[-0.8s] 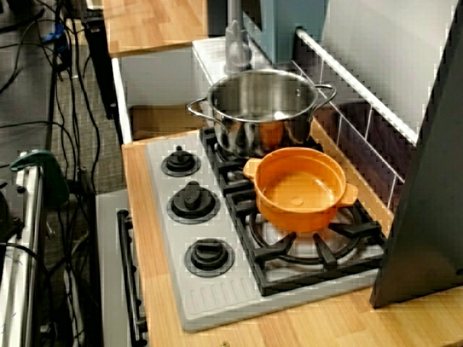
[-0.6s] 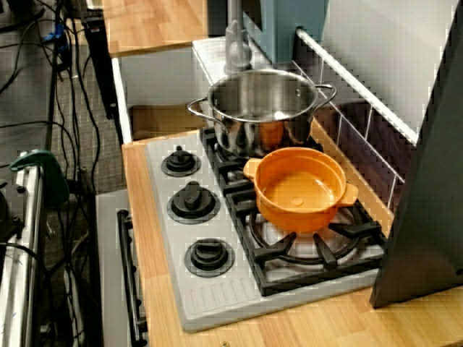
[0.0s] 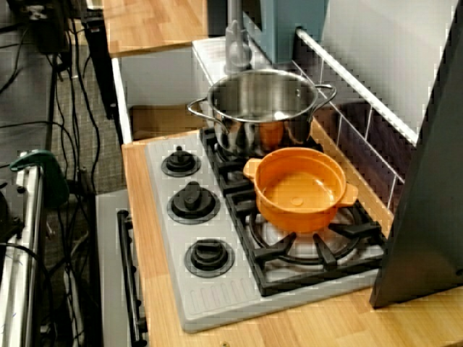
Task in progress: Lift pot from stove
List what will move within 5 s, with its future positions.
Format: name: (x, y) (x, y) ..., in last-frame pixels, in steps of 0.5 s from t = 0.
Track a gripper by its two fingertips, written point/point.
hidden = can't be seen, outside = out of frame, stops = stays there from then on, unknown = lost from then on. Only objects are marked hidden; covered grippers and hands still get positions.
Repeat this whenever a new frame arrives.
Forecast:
orange pot: (300, 189) (300, 189) (300, 189) (300, 189) (300, 189) (300, 189) (300, 189) (288, 188) (273, 177) (264, 150) (254, 118)
black robot gripper: (49, 53)/(59, 36) (125, 92)/(131, 70) (183, 130)/(189, 105) (240, 167)/(247, 139) (298, 205)/(305, 173) (297, 227)/(304, 195) (285, 243)/(294, 208) (274, 244)/(282, 216) (267, 230)/(272, 211) (255, 202)/(260, 184) (245, 170)/(250, 153)

